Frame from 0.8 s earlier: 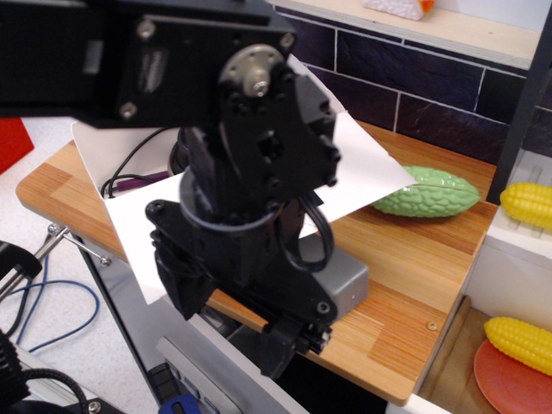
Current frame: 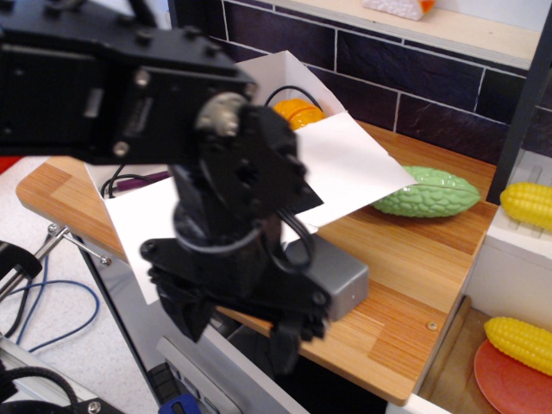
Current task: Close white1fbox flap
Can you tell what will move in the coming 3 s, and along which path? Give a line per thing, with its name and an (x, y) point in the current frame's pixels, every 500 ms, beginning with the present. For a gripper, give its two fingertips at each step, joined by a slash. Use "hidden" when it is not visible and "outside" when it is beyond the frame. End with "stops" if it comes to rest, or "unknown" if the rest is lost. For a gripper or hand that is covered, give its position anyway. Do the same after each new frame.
white cardboard box flap: (252, 198) (250, 193) (248, 166) (240, 130) (217, 93) (206, 93) (206, 114)
black robot gripper: (195, 340)/(281, 373) (189, 333)/(278, 344) (187, 278)/(278, 293) (158, 205)/(243, 246) (129, 132)/(164, 198) (116, 146)/(126, 186) (112, 162)/(116, 205)

